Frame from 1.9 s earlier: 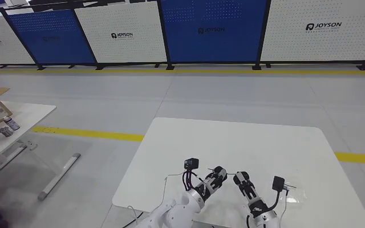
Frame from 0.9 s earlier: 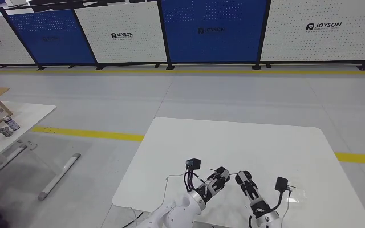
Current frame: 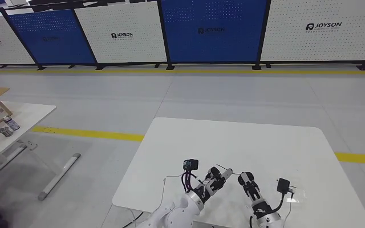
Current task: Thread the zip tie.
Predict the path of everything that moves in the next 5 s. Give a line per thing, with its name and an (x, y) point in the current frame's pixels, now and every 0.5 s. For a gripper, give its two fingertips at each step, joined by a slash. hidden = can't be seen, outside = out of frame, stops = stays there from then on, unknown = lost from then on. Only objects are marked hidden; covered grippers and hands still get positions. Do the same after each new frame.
black zip tie: (225, 169) (224, 170) (223, 170) (223, 169) (220, 164) (219, 162) (221, 164) (223, 166) (225, 167) stops
black zip tie: (241, 174) (240, 175) (240, 175) (239, 173) (240, 167) (239, 163) (242, 165) (244, 167) (245, 169) (247, 172) (247, 173)
robot's left gripper: (218, 170)/(233, 169) (222, 168)/(230, 168) (227, 169)/(227, 169) (226, 168)/(227, 168) (226, 164)/(226, 164) (222, 160)/(222, 160) (226, 162)/(226, 162) (227, 163)/(227, 162) (230, 166)/(230, 165) stops
robot's right gripper: (242, 172)/(242, 172) (240, 173)/(240, 173) (240, 173)/(240, 173) (235, 172)/(237, 175) (237, 176)/(245, 183) (231, 181)/(249, 185) (230, 181)/(250, 183) (230, 179)/(252, 181) (232, 176)/(239, 176) stops

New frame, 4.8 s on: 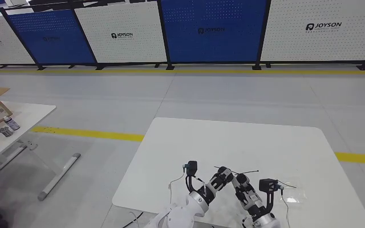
black zip tie: (226, 169) (227, 170) (229, 173) (230, 173) (231, 172) (232, 172) (232, 172) (233, 172) (224, 168) (215, 164) (206, 159)
black zip tie: (246, 172) (247, 173) (249, 176) (247, 176) (246, 176) (243, 177) (239, 176) (236, 177) (227, 173) (219, 169) (210, 165)
robot's left gripper: (230, 168)/(231, 168) (231, 169)/(231, 169) (233, 171)/(233, 171) (235, 171)/(235, 171) (236, 171)/(236, 171) (238, 170)/(238, 170) (239, 170)/(239, 170) (241, 170)/(241, 170) (241, 172)/(241, 172) (223, 159)/(224, 159) (213, 159)/(213, 158)
robot's right gripper: (231, 176)/(237, 176) (231, 176)/(238, 175) (233, 175)/(236, 175) (235, 175)/(235, 175) (233, 175)/(233, 175) (233, 176)/(233, 176) (233, 177)/(233, 177) (233, 177)/(233, 177) (233, 177)/(233, 177) (236, 176)/(248, 176) (255, 181)/(269, 181)

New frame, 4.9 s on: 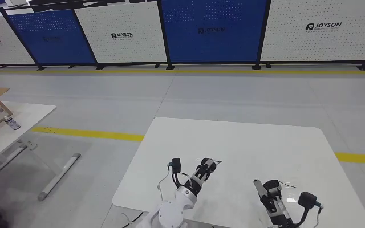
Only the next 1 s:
black zip tie: (208, 160) (198, 154) (191, 152)
black zip tie: (212, 166) (204, 160) (197, 158)
robot's left gripper: (212, 158)/(212, 158) (206, 154)/(206, 154) (191, 149)/(191, 149)
robot's right gripper: (255, 180)/(269, 180) (254, 179)/(267, 180) (319, 176)/(317, 183)

